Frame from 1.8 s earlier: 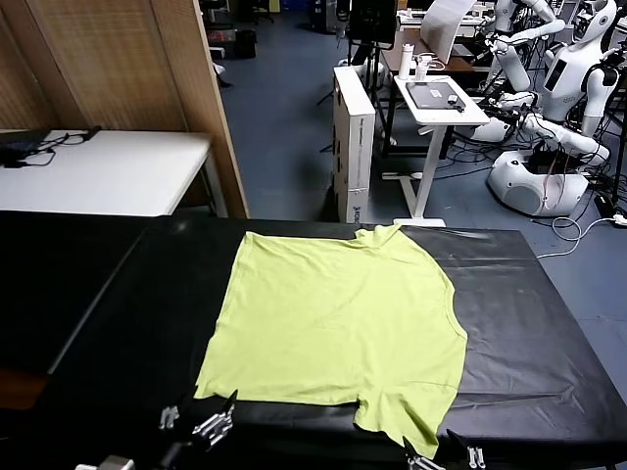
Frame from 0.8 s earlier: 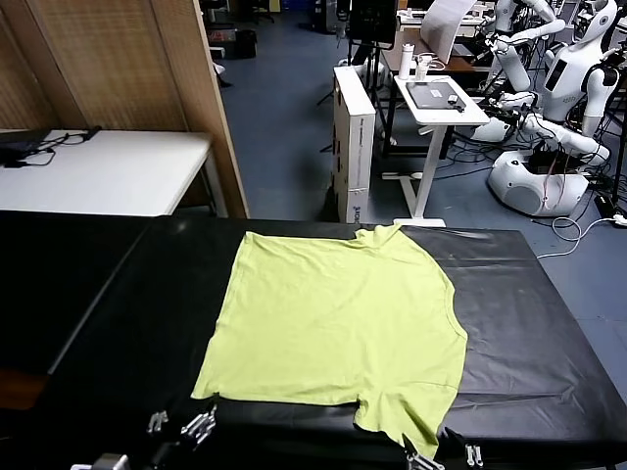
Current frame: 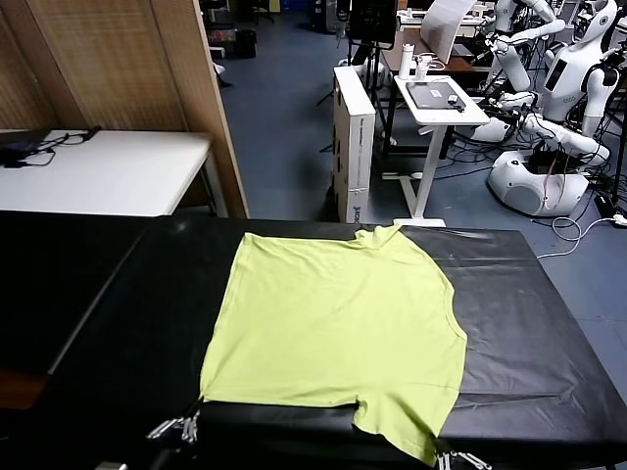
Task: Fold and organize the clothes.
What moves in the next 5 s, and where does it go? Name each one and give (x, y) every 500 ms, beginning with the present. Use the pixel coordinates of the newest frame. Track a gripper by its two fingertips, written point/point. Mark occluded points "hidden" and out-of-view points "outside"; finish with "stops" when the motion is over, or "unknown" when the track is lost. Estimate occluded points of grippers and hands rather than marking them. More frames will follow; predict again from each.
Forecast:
lime green T-shirt: (338, 331) (336, 338) (338, 321) (341, 305) (341, 302) (342, 300) (342, 299) (341, 299) (341, 300) stops
robot's left gripper: (198, 400)/(202, 400) (200, 387)/(203, 387) (206, 350)/(209, 350) (224, 326)/(227, 326) (233, 312)/(237, 312) (229, 297)/(232, 297) (216, 304)/(245, 307) (204, 328)/(240, 331) (203, 332)/(239, 334) (217, 333)/(229, 334) (210, 340)/(214, 341)
robot's right gripper: (429, 443)/(425, 444) (435, 395)/(431, 395) (434, 344)/(430, 345) (435, 318)/(432, 318) (429, 311)/(425, 311) (429, 312)/(425, 312) (452, 326)/(414, 332) (457, 355)/(418, 364) (452, 361)/(422, 368) (444, 363)/(434, 365) (446, 374)/(442, 375)

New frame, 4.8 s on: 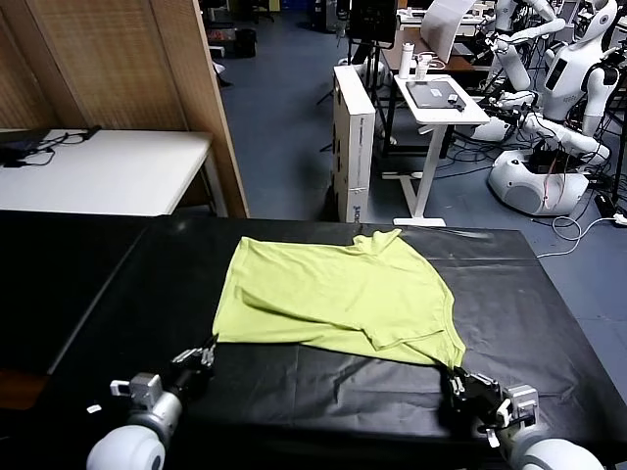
lime green T-shirt: (340, 300) (331, 312) (319, 330) (314, 339) stops
robot's left gripper: (217, 335)/(220, 335) (195, 359)/(199, 360) (178, 385)/(182, 386) (143, 392)/(187, 392) (143, 340)/(186, 337) (184, 283)/(219, 282) (188, 272)/(219, 271) (194, 266)/(224, 264) (200, 268)/(229, 267) (216, 272)/(220, 272) (218, 275)/(221, 274)
robot's right gripper: (444, 368)/(440, 369) (450, 382)/(447, 384) (447, 398)/(442, 401) (458, 388)/(418, 407) (454, 303)/(416, 316) (423, 267)/(391, 276) (409, 259)/(378, 266) (409, 262)/(379, 269) (405, 263)/(378, 269) (393, 267)/(389, 268) (392, 257)/(389, 258)

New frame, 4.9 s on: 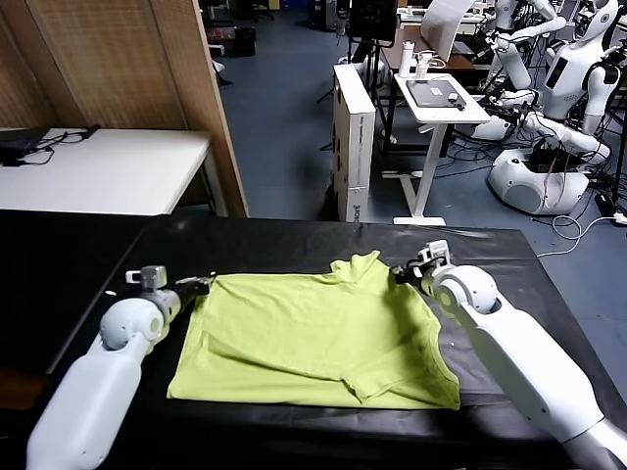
lime green T-shirt: (313, 340) (313, 340) (313, 340) (314, 339) (316, 338) (316, 343) (316, 356) stops
robot's left gripper: (218, 274)/(221, 274) (217, 277)/(220, 276) (217, 277)/(220, 277) (216, 278)/(219, 278) (211, 274)/(214, 274) (201, 286)/(204, 286) (194, 327)/(198, 327) (188, 354)/(191, 355) (150, 352)/(189, 350) (165, 316)/(202, 314) (183, 325)/(218, 323)
robot's right gripper: (391, 257)/(389, 257) (391, 256)/(385, 258) (398, 260)/(371, 267) (382, 260)/(380, 261) (387, 253)/(384, 254) (401, 275)/(398, 276) (412, 328)/(409, 329) (410, 351)/(407, 353) (433, 316)/(399, 333) (441, 292)/(406, 300) (436, 306)/(406, 311)

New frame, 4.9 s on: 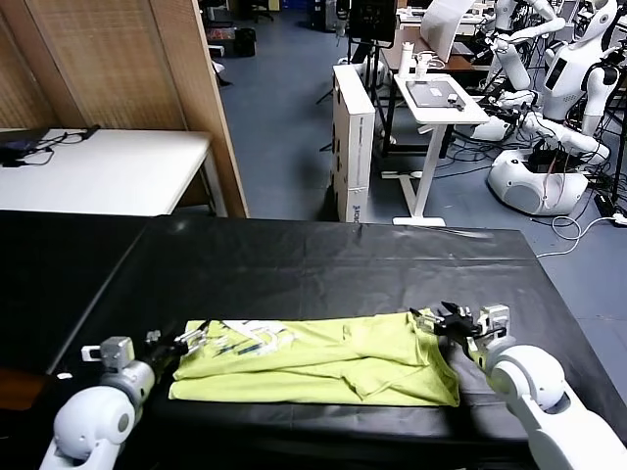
lime green T-shirt: (315, 360) (315, 360) (311, 355) (308, 351) (307, 349) (307, 349) (307, 349) (307, 349) (307, 349) (308, 349) (282, 348)
robot's left gripper: (182, 323)/(217, 322) (188, 323)/(213, 322) (196, 316)/(200, 316) (190, 306)/(197, 306) (163, 319)/(197, 315) (162, 341)/(192, 336) (175, 343)/(202, 338) (187, 346)/(213, 342) (197, 346)/(221, 341) (207, 346)/(214, 345) (169, 339)/(173, 338)
robot's right gripper: (438, 306)/(405, 311) (424, 310)/(416, 311) (420, 309)/(417, 309) (416, 293)/(405, 294) (435, 262)/(401, 276) (446, 274)/(410, 290) (447, 275)/(410, 290) (444, 273)/(407, 289) (442, 276)/(405, 292) (441, 275)/(405, 290) (442, 270)/(406, 284)

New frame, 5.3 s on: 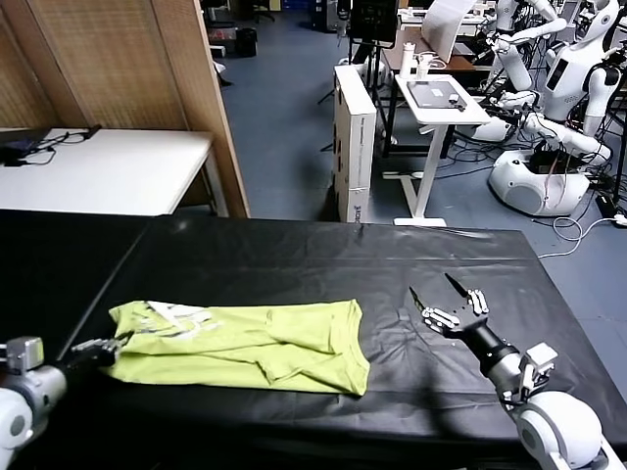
lime green T-shirt: (240, 347) (278, 344) (299, 346) (300, 346) (304, 348) (309, 349) (309, 349) (309, 346) stops
robot's left gripper: (138, 325)/(143, 325) (256, 326)/(260, 326) (324, 324)/(329, 325) (336, 331)/(340, 332) (331, 329)/(361, 333) (272, 325)/(303, 328) (244, 342)/(277, 343) (236, 341)/(270, 341) (234, 341)/(267, 341) (226, 334)/(260, 332) (232, 332)/(265, 327)
robot's right gripper: (445, 272)/(408, 286) (464, 290)/(424, 306) (470, 304)/(429, 318) (466, 308)/(426, 322) (446, 316)/(409, 335) (402, 317)/(369, 335) (369, 305)/(346, 320) (356, 300)/(353, 302) (353, 294)/(350, 296) (397, 269)/(365, 282) (407, 262)/(372, 276)

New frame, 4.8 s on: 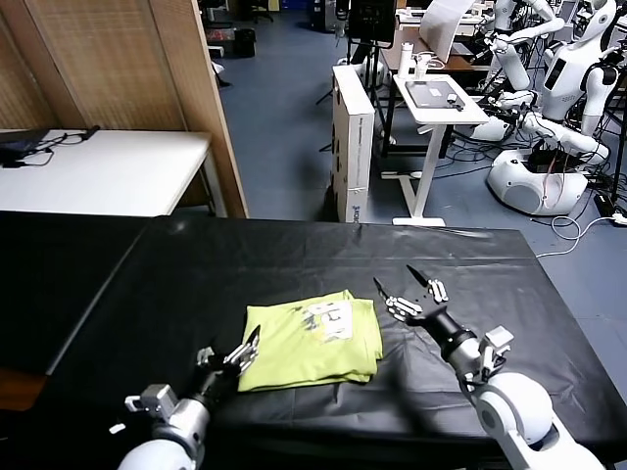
lime green T-shirt: (312, 343) (312, 343) (312, 343) (263, 342) (192, 334) (195, 329) (264, 338) (286, 341) (289, 339) (305, 331) (309, 329)
robot's left gripper: (231, 331)/(264, 327) (237, 340)/(269, 334) (252, 341)/(268, 337) (239, 337)/(243, 336) (99, 297)/(105, 297) (240, 313)/(245, 312) (308, 327)/(330, 326) (278, 306)/(312, 307) (249, 314)/(283, 313) (222, 319)/(257, 316) (206, 324)/(244, 323)
robot's right gripper: (405, 262)/(371, 276) (408, 262)/(373, 276) (408, 263)/(373, 278) (412, 266)/(377, 280) (409, 274)/(374, 288) (411, 281)/(375, 295) (385, 302)/(353, 315) (368, 319)/(336, 329) (354, 311)/(331, 315) (352, 300)/(350, 300) (396, 289)/(365, 293)

